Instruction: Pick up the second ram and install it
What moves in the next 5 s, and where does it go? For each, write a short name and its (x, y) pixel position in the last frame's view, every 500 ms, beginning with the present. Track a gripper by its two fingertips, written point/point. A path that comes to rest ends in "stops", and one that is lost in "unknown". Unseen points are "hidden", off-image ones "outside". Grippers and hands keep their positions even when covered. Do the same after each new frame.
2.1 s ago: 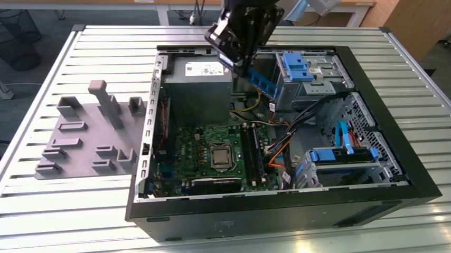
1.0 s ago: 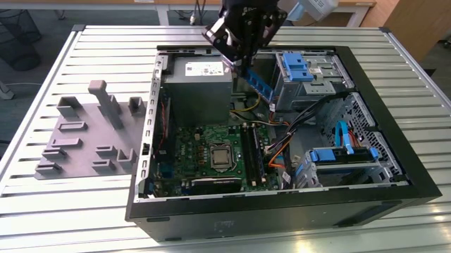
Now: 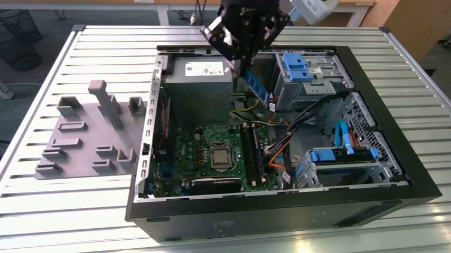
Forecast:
blue RAM stick: (247, 76) (247, 76) (247, 77) (247, 77) (247, 78) (248, 80) (249, 83) (251, 86) (252, 91) (254, 95) (256, 100)
gripper: (242, 76)/(240, 76) (242, 76)/(240, 77) (242, 76)/(240, 77) (242, 77)/(240, 77) (242, 77)/(240, 77) (244, 78)/(241, 78) (247, 81)/(245, 81) (249, 84)/(247, 84) (250, 87)/(248, 88) (252, 91)/(250, 91) (255, 94)/(252, 94)

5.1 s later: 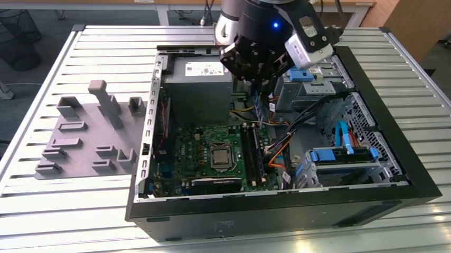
blue RAM stick: (256, 100) (256, 105) (255, 110) (255, 114) (254, 117) (254, 118) (254, 120) (254, 121) (253, 123) (253, 125) (252, 128)
gripper: (254, 95)/(252, 95) (254, 98)/(252, 98) (253, 103)/(251, 103) (253, 107)/(251, 107) (253, 110)/(251, 111) (252, 111)/(250, 111) (252, 111)/(250, 111) (252, 112)/(250, 112) (251, 115)/(249, 115) (251, 117)/(249, 117) (250, 120)/(248, 120)

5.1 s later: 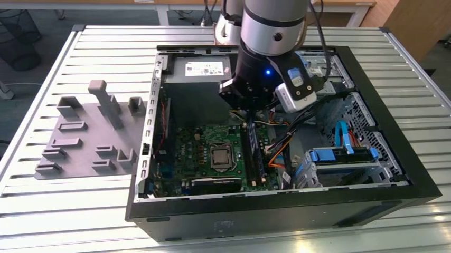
blue RAM stick: (252, 129) (252, 130) (252, 132) (253, 134) (253, 137) (253, 140) (253, 141) (252, 142) (252, 144) stops
gripper: (249, 121)/(247, 121) (249, 123)/(247, 123) (249, 124)/(247, 124) (249, 127)/(247, 127) (249, 130)/(247, 130) (250, 133)/(248, 133) (249, 135)/(247, 135) (249, 136)/(247, 135) (249, 136)/(247, 136) (249, 138)/(247, 138) (249, 140)/(247, 140)

